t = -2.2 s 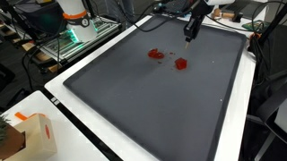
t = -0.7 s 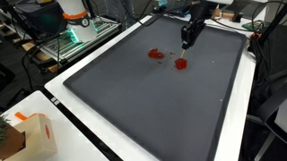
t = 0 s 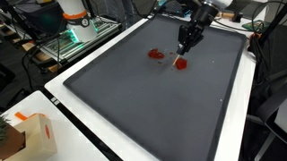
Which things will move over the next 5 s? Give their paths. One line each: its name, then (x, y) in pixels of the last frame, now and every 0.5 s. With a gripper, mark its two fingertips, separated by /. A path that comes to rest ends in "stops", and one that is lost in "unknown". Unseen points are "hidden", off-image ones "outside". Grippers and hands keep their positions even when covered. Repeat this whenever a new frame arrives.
wooden stick: (176, 60) (175, 64) (175, 66) (178, 67) (179, 68) (178, 69) (179, 71) (181, 71) (187, 68) (193, 65) (195, 60)
gripper: (179, 54)/(181, 55) (178, 58)/(180, 59) (179, 61)/(181, 62) (183, 62)/(185, 63) (183, 63)/(184, 64) (181, 64)/(183, 65) (183, 66)/(184, 66) (184, 66)/(186, 67) (189, 64)/(190, 65) (197, 61)/(198, 61) (198, 56)/(199, 55)

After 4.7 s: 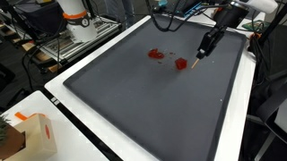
wooden stick: (196, 63) (192, 57) (185, 50) (179, 46) (174, 44) (174, 44) (176, 44) (182, 44) (183, 49) (186, 54) (186, 58)
gripper: (198, 58)/(200, 58) (196, 53)/(197, 52) (189, 45)/(190, 44) (179, 41)/(180, 40) (176, 40)/(177, 38) (176, 40)/(177, 38) (177, 39)/(178, 38) (184, 40)/(184, 38) (183, 45)/(183, 44) (186, 51)/(186, 49) (187, 55)/(187, 54)

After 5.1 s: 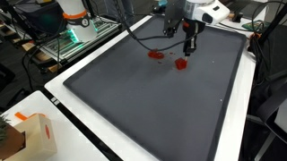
wooden stick: (186, 59) (185, 60) (185, 60) (186, 57) (188, 50) (189, 39) (188, 35) (188, 33) (190, 32) (194, 33) (194, 41)
gripper: (187, 56)/(187, 54) (185, 58)/(185, 56) (185, 58)/(185, 56) (187, 55)/(187, 54) (189, 46)/(189, 44) (189, 34)/(189, 32) (189, 29)/(189, 27) (188, 29)/(188, 27) (191, 28)/(191, 26) (194, 29)/(193, 26) (192, 35)/(192, 32)

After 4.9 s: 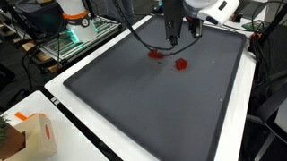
wooden stick: (195, 38) (192, 47) (190, 54) (189, 58) (188, 60) (189, 60) (192, 58) (194, 55) (196, 51) (198, 48) (194, 49)
gripper: (192, 33)/(192, 30) (191, 39)/(191, 37) (189, 45)/(189, 43) (189, 49)/(189, 47) (189, 50)/(189, 48) (190, 50)/(190, 48) (194, 48)/(194, 46) (200, 44)/(200, 41) (201, 45)/(202, 42) (198, 46)/(198, 44) (194, 48)/(194, 46)

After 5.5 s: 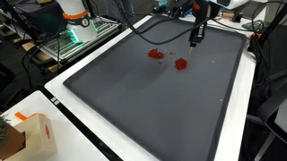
wooden stick: (191, 50) (188, 56) (185, 63) (182, 69) (178, 73) (182, 75) (183, 75) (183, 75) (184, 75) (185, 75) (187, 70)
gripper: (192, 47)/(192, 45) (192, 46)/(192, 44) (191, 55)/(191, 53) (185, 63)/(185, 63) (182, 67)/(182, 67) (185, 69)/(186, 69) (187, 70)/(187, 71) (187, 70)/(188, 70) (187, 70)/(187, 70) (188, 69)/(188, 69) (190, 68)/(189, 67)

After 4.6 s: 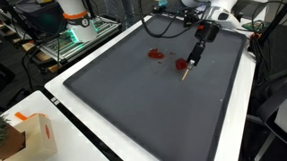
wooden stick: (185, 75) (187, 69) (189, 63) (189, 57) (186, 50) (184, 47) (176, 46) (165, 46) (161, 48) (161, 50) (159, 52)
gripper: (189, 69)/(189, 69) (190, 67)/(189, 66) (191, 61)/(191, 60) (192, 52)/(192, 50) (188, 45)/(188, 43) (187, 43)/(187, 41) (178, 41)/(178, 39) (166, 43)/(166, 41) (164, 46)/(164, 44) (162, 48)/(162, 46) (161, 50)/(161, 48)

